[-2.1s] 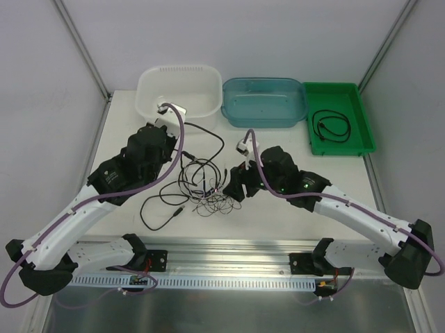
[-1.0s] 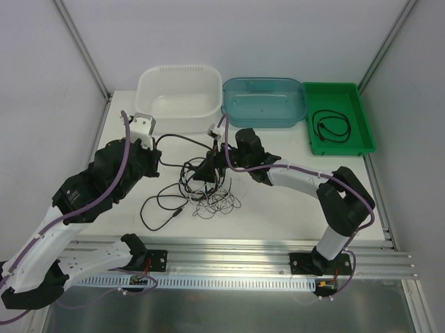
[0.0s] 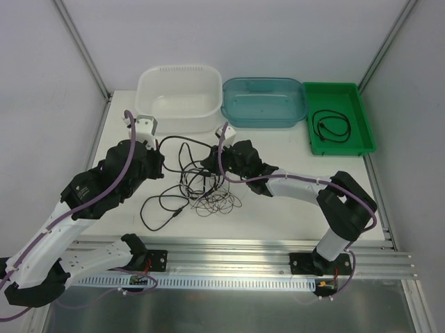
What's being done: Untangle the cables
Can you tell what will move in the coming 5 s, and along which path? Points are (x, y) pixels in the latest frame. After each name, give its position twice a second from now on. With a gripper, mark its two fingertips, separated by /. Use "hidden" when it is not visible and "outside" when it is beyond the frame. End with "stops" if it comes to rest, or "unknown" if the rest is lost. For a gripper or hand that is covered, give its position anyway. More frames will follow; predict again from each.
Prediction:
long black USB cable: (177, 182) (175, 182) (180, 179) (182, 178) (199, 160) (247, 118) (298, 92) (345, 80) (380, 76) (364, 84) (338, 106)
robot's left gripper: (162, 156)/(163, 156) (156, 157)/(157, 157) (171, 151)/(172, 152) (178, 151)/(179, 151) (173, 150)/(184, 151) (163, 146)/(189, 151) (181, 154)/(203, 164) (163, 155)/(188, 159) (156, 158)/(182, 161) (156, 160)/(182, 164) (154, 160)/(180, 165)
robot's right gripper: (201, 162)/(204, 160) (216, 163)/(225, 158) (207, 193)/(216, 180) (195, 193)/(205, 182) (204, 177)/(204, 177) (255, 115)/(256, 115) (284, 102)/(284, 102) (341, 86)/(341, 86) (390, 68)/(391, 68) (362, 81)/(362, 81) (331, 103)/(331, 103)

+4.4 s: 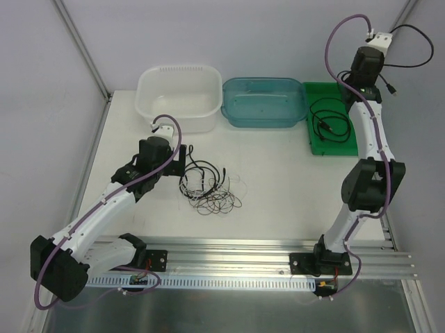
long black USB cable: (369, 80) (343, 102) (338, 112) (338, 114) (338, 114) (338, 115) (337, 116) (333, 119) (328, 120) (332, 123) (334, 123)
robot's right gripper: (371, 73)/(371, 73) (335, 98)/(335, 98) (333, 120)/(333, 120) (324, 127)/(331, 130) (337, 117)/(347, 121) (341, 107)/(351, 112) (340, 114)/(340, 114) (328, 122)/(328, 122) (320, 120)/(320, 120) (332, 127)/(332, 127) (335, 126)/(340, 133)

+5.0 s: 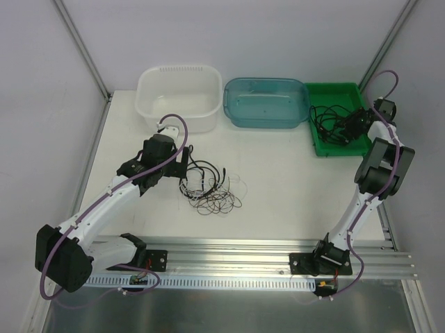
robot's left gripper: (157, 162)/(183, 167) (158, 162)/(183, 167) (157, 162)/(183, 167) (158, 162)/(183, 167) (158, 162)/(183, 167) (158, 163)/(183, 168) (158, 162)/(183, 167) (161, 163)/(186, 168) (163, 173)/(188, 176) (157, 174)/(182, 176) (157, 175)/(182, 176)
robot's right gripper: (336, 126)/(340, 132) (333, 112)/(349, 118) (315, 113)/(322, 114) (311, 120)/(313, 120) (319, 117)/(319, 117) (316, 123)/(321, 124) (322, 107)/(335, 110) (271, 132)/(285, 131) (212, 171)/(220, 169) (206, 174)/(213, 172) (214, 173)/(217, 172)

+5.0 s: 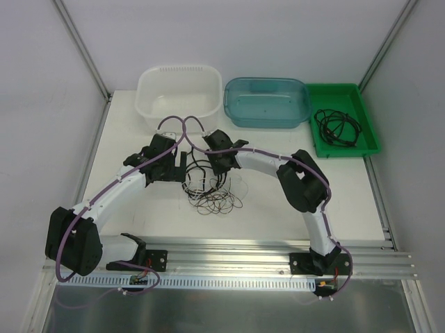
thick black looped cable: (202, 176) (213, 156) (261, 121) (245, 164) (241, 167) (239, 164) (229, 153) (219, 163) (213, 167) (204, 175) (180, 186)
tangle of thin wires: (216, 198) (219, 191) (235, 161) (253, 195) (251, 196) (245, 194) (236, 189) (227, 194) (225, 198) (227, 200) (229, 205)
robot's left gripper: (157, 175)/(182, 176) (157, 174)/(182, 176) (157, 172)/(182, 174) (171, 169)/(194, 172) (212, 179)/(231, 185) (232, 185)/(233, 185) (228, 149)/(229, 149) (217, 166)/(218, 167) (212, 169)/(213, 169) (188, 178)/(189, 178) (165, 198)/(165, 198)
robot's right gripper: (215, 173)/(217, 172) (229, 138)/(229, 138) (298, 95)/(298, 95) (263, 145)/(263, 145) (259, 144)/(259, 144) (265, 150)/(265, 150) (255, 174)/(270, 172) (227, 190)/(240, 183) (224, 189)/(233, 185) (253, 185)/(254, 185) (261, 184)/(270, 183)

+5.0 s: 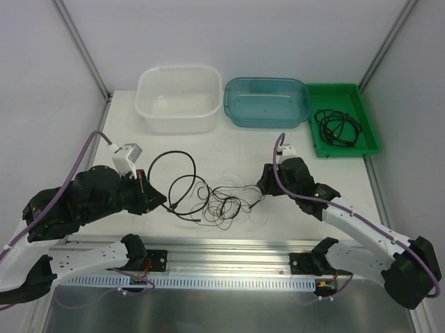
thick black looped cable: (180, 186) (190, 185) (185, 184) (181, 184) (177, 183) (174, 180) (173, 174) (172, 169) (172, 174) (177, 179) (200, 179)
robot's left gripper: (165, 198)/(166, 198) (176, 194)/(177, 194) (169, 195)/(170, 195) (166, 195)/(167, 195) (164, 195)/(165, 195) (162, 190)/(163, 190) (162, 179)/(163, 179) (161, 179)/(162, 179) (161, 185)/(162, 185) (166, 189)/(167, 189) (187, 186)/(188, 187)
robot's right gripper: (258, 183)/(268, 182) (231, 186)/(240, 180) (225, 194)/(233, 185) (212, 188)/(220, 176) (222, 174)/(222, 174) (242, 180)/(250, 174) (212, 209)/(219, 200) (198, 222)/(202, 215) (206, 202)/(206, 202) (232, 197)/(243, 189) (218, 175)/(230, 166)

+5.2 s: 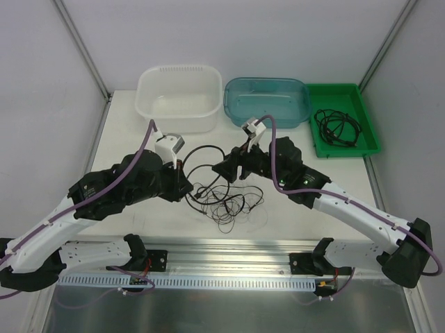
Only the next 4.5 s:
thick black looped cable: (206, 179) (238, 148) (279, 115) (330, 89) (340, 86) (333, 106) (336, 117) stops
robot's left gripper: (192, 186)/(193, 186) (196, 176)/(201, 179) (185, 154)/(212, 166) (168, 166)/(194, 172) (169, 175)/(194, 180) (169, 175)/(194, 180) (169, 174)/(194, 180) (176, 178)/(200, 183) (186, 206)/(209, 205) (192, 212)/(215, 210)
robot's right gripper: (213, 167)/(224, 158) (231, 142)/(231, 141) (308, 90)/(308, 90) (365, 82)/(365, 82) (376, 61)/(376, 61) (347, 109)/(348, 109) (343, 113)/(359, 119) (324, 105)/(343, 113) (255, 184)/(263, 184) (242, 196)/(248, 196)

